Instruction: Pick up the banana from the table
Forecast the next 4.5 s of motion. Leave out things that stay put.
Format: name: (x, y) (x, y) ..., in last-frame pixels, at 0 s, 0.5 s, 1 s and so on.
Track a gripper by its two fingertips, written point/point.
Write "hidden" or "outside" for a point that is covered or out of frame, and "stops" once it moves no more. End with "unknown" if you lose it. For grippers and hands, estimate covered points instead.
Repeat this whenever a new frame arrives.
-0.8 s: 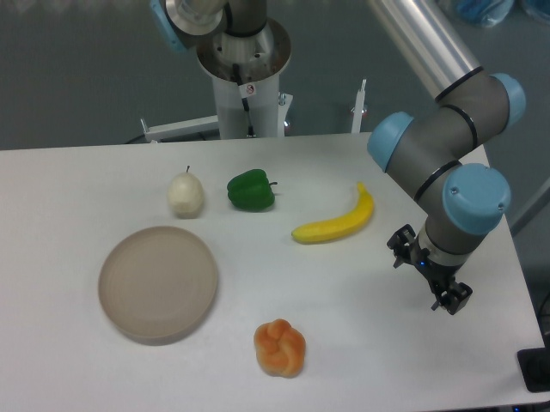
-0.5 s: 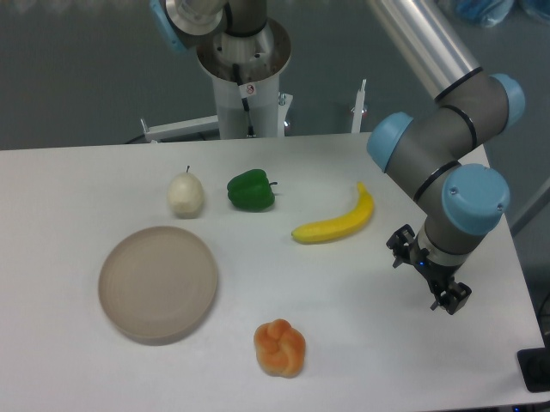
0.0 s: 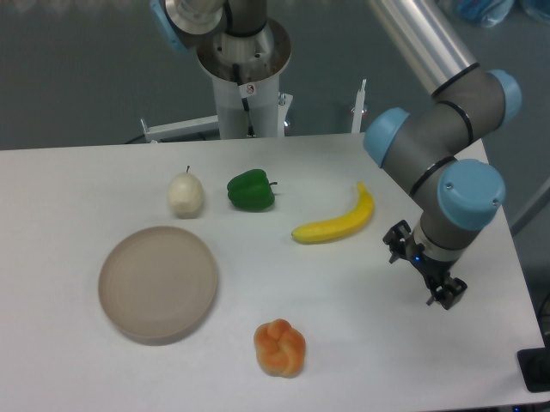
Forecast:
yellow banana: (341, 222) (341, 222) (341, 222) (341, 222) (341, 222) (341, 222) (341, 222) (337, 224) (350, 227) (384, 235)
gripper: (433, 301)/(398, 263) (380, 280)/(348, 242) (335, 251)/(309, 214) (334, 230)/(311, 194) (337, 235)/(313, 202) (348, 234)/(323, 201) (343, 241)/(319, 208) (334, 236)/(321, 219) (346, 232)/(341, 226) (388, 242)/(387, 240)

